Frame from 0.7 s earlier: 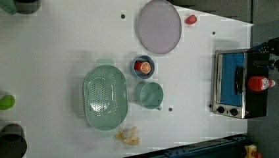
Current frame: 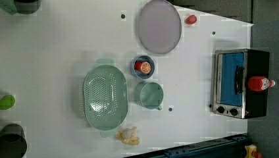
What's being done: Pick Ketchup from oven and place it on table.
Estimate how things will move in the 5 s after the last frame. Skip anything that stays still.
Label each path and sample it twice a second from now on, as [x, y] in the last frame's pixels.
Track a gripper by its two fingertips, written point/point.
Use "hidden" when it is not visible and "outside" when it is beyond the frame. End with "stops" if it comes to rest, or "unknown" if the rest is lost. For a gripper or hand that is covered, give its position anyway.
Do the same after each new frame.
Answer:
red ketchup bottle: [260, 83] [260, 83] [260, 83] [260, 84] [261, 86] [262, 86] [267, 85] [271, 71] [265, 59] [220, 69] [204, 76]
black robot gripper: outside outside outside outside [266, 77]/[266, 96] [267, 78]/[268, 94] [270, 77]/[272, 92] outside outside [212, 64]/[226, 70] [196, 70]/[209, 79]

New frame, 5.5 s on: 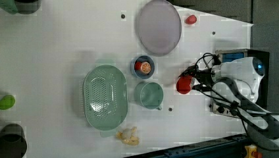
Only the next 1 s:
black robot gripper: [179, 76]/[192, 87] [214, 59]/[223, 74] [248, 41]/[254, 62]

